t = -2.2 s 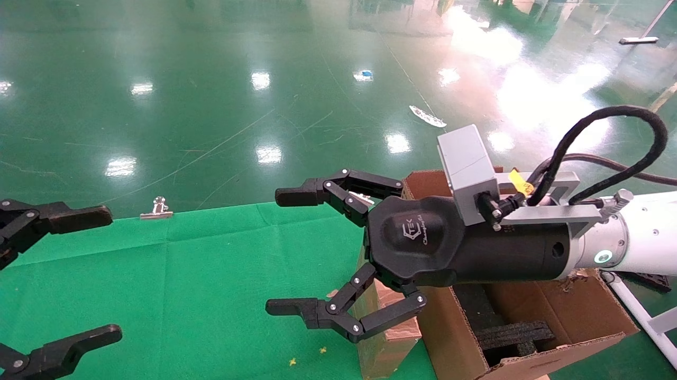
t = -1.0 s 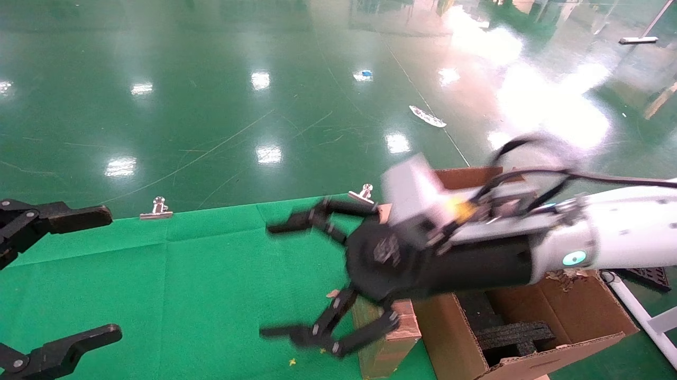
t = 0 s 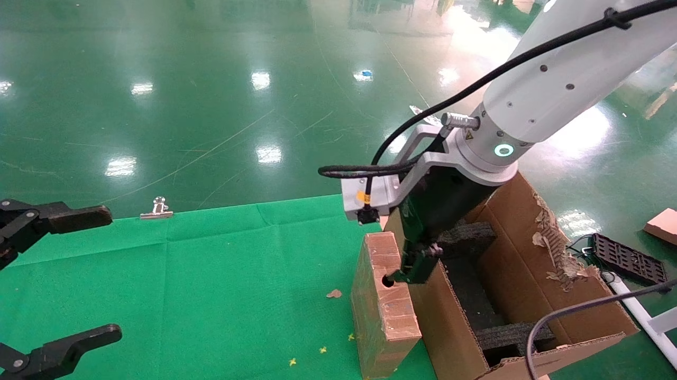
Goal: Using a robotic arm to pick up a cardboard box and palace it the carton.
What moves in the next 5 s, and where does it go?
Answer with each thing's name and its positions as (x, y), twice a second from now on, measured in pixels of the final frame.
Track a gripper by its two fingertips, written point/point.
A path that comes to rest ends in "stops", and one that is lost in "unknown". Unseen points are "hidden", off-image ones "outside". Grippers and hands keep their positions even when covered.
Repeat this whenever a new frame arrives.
small brown cardboard box: (384, 306) (384, 306) (384, 306) (384, 306) (384, 306) (386, 306) (390, 306) (378, 274) (422, 126) (492, 164) (547, 246)
robot's left gripper: outside/(24, 267) outside/(24, 267) outside/(24, 267) outside/(24, 267) outside/(24, 267) outside/(24, 267) outside/(28, 269) (48, 357)/(43, 280) (58, 329)/(56, 299) (59, 317)/(58, 309) (58, 326)/(56, 301)
robot's right gripper: (374, 297)/(364, 246) (395, 328)/(384, 275) (392, 321)/(405, 278) (377, 310)/(402, 281) (374, 312)/(399, 283) (375, 316)/(400, 286) (388, 321)/(408, 292) (383, 293)/(394, 275) (409, 143)/(416, 136) (519, 152)/(527, 149) (548, 226)/(556, 224)

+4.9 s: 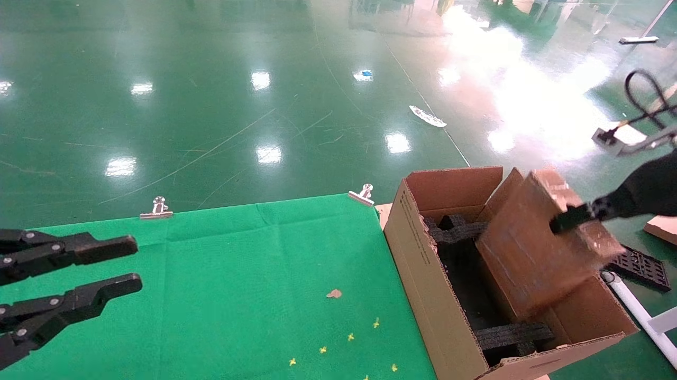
small brown cardboard box: (546, 244) (553, 254) (540, 266) (535, 260) (542, 246) (531, 266) (525, 273) (520, 279) (514, 283) (508, 285) (503, 286)
robot's left gripper: (59, 323)/(57, 304) (52, 347)/(49, 286) (36, 376)/(32, 271) outside/(24, 267) stops
robot's right gripper: (544, 217)/(552, 215) (555, 242)/(563, 240) (538, 260)/(545, 258) (531, 244)/(536, 243) (542, 241)/(547, 240) (527, 269)/(531, 268) (510, 289)/(514, 288) (515, 290)/(520, 288) (514, 278)/(528, 272) (507, 212)/(533, 201) (488, 139)/(517, 119)

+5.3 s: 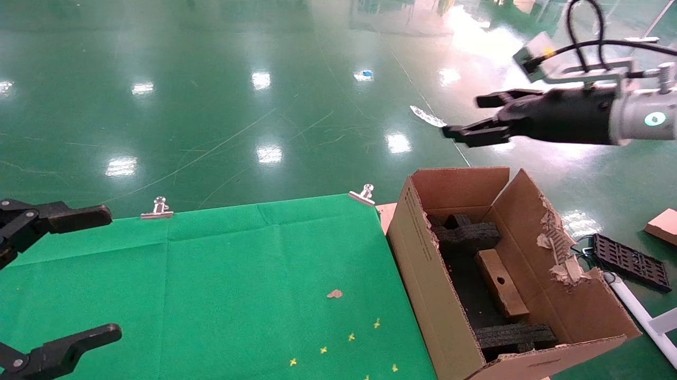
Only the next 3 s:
robot's right gripper: (447, 141)/(473, 118) (375, 170)/(395, 140) (321, 208)/(336, 165) (288, 269)/(296, 200) (282, 319)/(284, 228) (282, 313)/(284, 224) (282, 310)/(285, 223)

